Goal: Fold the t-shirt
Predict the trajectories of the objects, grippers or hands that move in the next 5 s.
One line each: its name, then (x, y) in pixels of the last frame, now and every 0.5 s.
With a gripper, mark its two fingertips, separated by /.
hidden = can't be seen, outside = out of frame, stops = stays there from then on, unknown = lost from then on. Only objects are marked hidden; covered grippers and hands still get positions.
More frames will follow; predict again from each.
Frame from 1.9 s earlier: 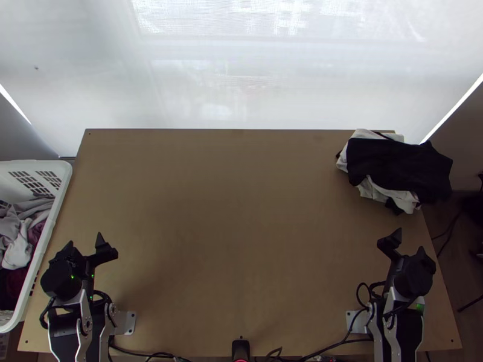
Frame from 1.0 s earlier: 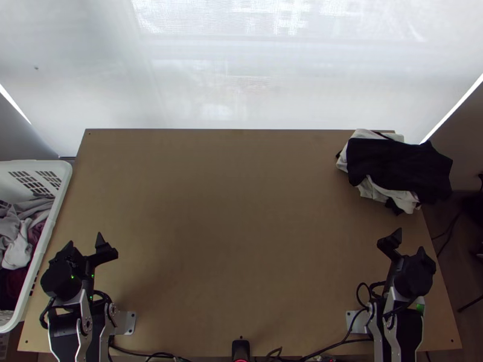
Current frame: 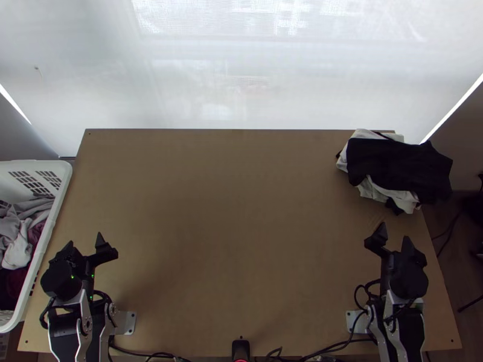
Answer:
grey t-shirt: (15, 217) (15, 217) (15, 217) (15, 217) (15, 217) (15, 217) (15, 217) (15, 216) (13, 210) (15, 193) (53, 160)
robot's left gripper: (73, 241)/(102, 233) (73, 241)/(102, 233) (70, 242)/(100, 233) (58, 233)/(89, 223) (8, 203)/(41, 187) outside outside outside outside outside outside
robot's right gripper: (381, 221)/(406, 235) (381, 208)/(415, 215) (381, 199)/(418, 202) (378, 187)/(415, 191) (377, 182)/(416, 182) (376, 183)/(415, 179) (381, 193)/(421, 188) (388, 205)/(427, 201) (389, 205)/(428, 202) (380, 203)/(420, 197) (382, 207)/(422, 201)

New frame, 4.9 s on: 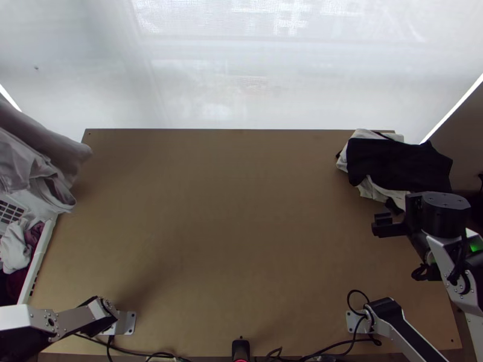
grey t-shirt: (34, 157) (129, 173) (201, 199) (236, 221) (245, 227) stops
robot's left gripper: outside (100, 94)/(101, 94) (232, 168)/(232, 169) (303, 223)/(305, 225) (269, 173)/(295, 195) (167, 154)/(195, 162) (123, 182)/(151, 183) (118, 190)/(147, 190) (119, 192)/(147, 192) (121, 190)/(149, 190) (125, 189)/(153, 191)
robot's right gripper: (381, 207)/(421, 201) (387, 206)/(428, 202) (398, 208)/(439, 208) (403, 216)/(444, 218) (387, 215)/(426, 212) (328, 209)/(357, 191) (274, 226)/(294, 207) (248, 232)/(266, 217) (247, 231)/(260, 221) (254, 225)/(256, 223) (256, 213)/(256, 213)

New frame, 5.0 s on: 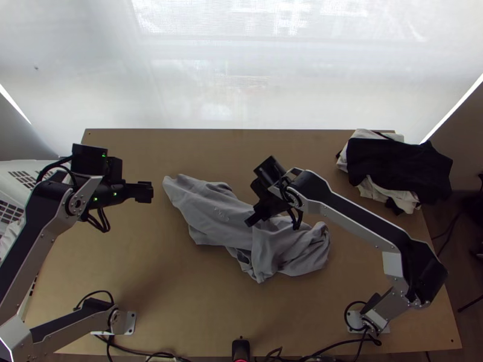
grey t-shirt: (247, 227) (255, 221) (261, 213) (266, 207) (266, 207) (266, 207) (268, 205) (248, 187) (192, 146) (126, 136) (89, 155)
robot's left gripper: (125, 189)/(153, 191) (149, 199)/(175, 206) (172, 208)/(194, 225) (188, 209)/(205, 230) (199, 220)/(214, 242) (203, 230)/(217, 250) (211, 226)/(211, 226) (182, 156)/(182, 156) (84, 66)/(84, 66) outside outside
robot's right gripper: (256, 213)/(256, 213) (267, 162)/(267, 162) (303, 125)/(303, 125) (327, 112)/(327, 112) (329, 113)/(329, 113) (329, 115)/(329, 115) (330, 119)/(330, 119) (336, 104)/(336, 104) (322, 77)/(322, 77) (257, 72)/(257, 72) (192, 109)/(192, 109)

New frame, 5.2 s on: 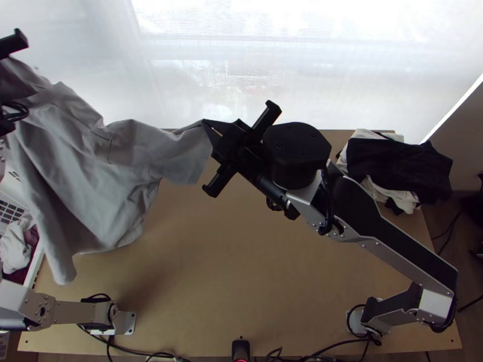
grey t-shirt: (85, 164) (181, 151) (210, 170) (210, 170) (208, 168) (210, 179) (213, 187) stops
robot's left gripper: outside (140, 26)/(140, 26) (195, 67)/(223, 72) (145, 76)/(175, 76) (116, 89)/(142, 82) (167, 102)/(186, 90) (163, 146)/(183, 144) (159, 208)/(176, 218) (152, 213)/(168, 224) (153, 216)/(165, 225) (159, 210)/(159, 210)
robot's right gripper: (201, 118)/(201, 118) (268, 139)/(268, 139) (308, 173)/(308, 173) (319, 192)/(319, 192) (326, 199)/(326, 199) (330, 203)/(330, 203) (333, 204)/(333, 204) (334, 201)/(334, 201) (335, 198)/(335, 198) stops

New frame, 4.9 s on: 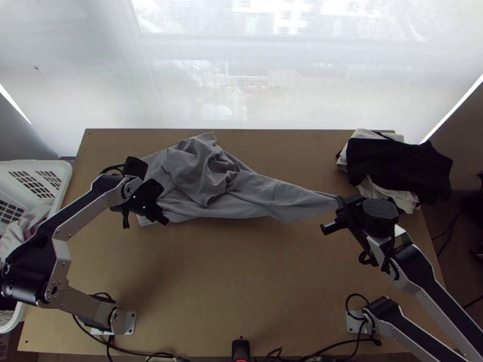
grey t-shirt: (214, 186) (219, 178) (222, 175) (223, 175) (223, 176) (223, 177) (227, 172) (230, 167) (229, 179) (228, 191) (227, 211)
robot's left gripper: (159, 216)/(160, 217) (165, 168)/(165, 168) (175, 141)/(181, 145) (160, 134)/(180, 143) (163, 147)/(182, 153) (179, 154)/(179, 154) (166, 142)/(166, 142) (131, 134)/(131, 134) (88, 97)/(88, 97) (45, 96)/(45, 96) outside
robot's right gripper: (337, 196)/(337, 196) (338, 197)/(338, 197) (340, 200)/(340, 200) (341, 203)/(341, 203) (340, 204)/(340, 204) (340, 204)/(340, 204) (347, 187)/(347, 187) (370, 169)/(370, 169) (427, 143)/(427, 143) outside outside

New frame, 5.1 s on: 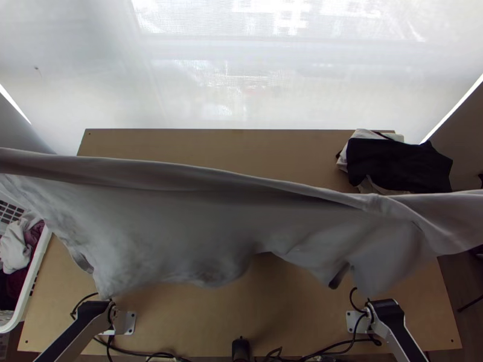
grey t-shirt: (228, 222) (230, 220) (230, 190) (235, 203) (237, 234) (234, 229) (228, 225) (228, 222) (223, 213) (217, 202) (216, 202)
robot's left gripper: outside outside outside outside outside (92, 160)/(92, 160) (131, 139)/(131, 139) (145, 131)/(145, 131) (147, 133)/(147, 133) (146, 126)/(146, 126) (140, 126)/(140, 126)
robot's right gripper: outside outside outside outside outside (410, 117)/(410, 117) (329, 118)/(329, 118) (305, 110)/(305, 110) (300, 108)/(300, 108) (301, 103)/(301, 103) (297, 112)/(297, 112)

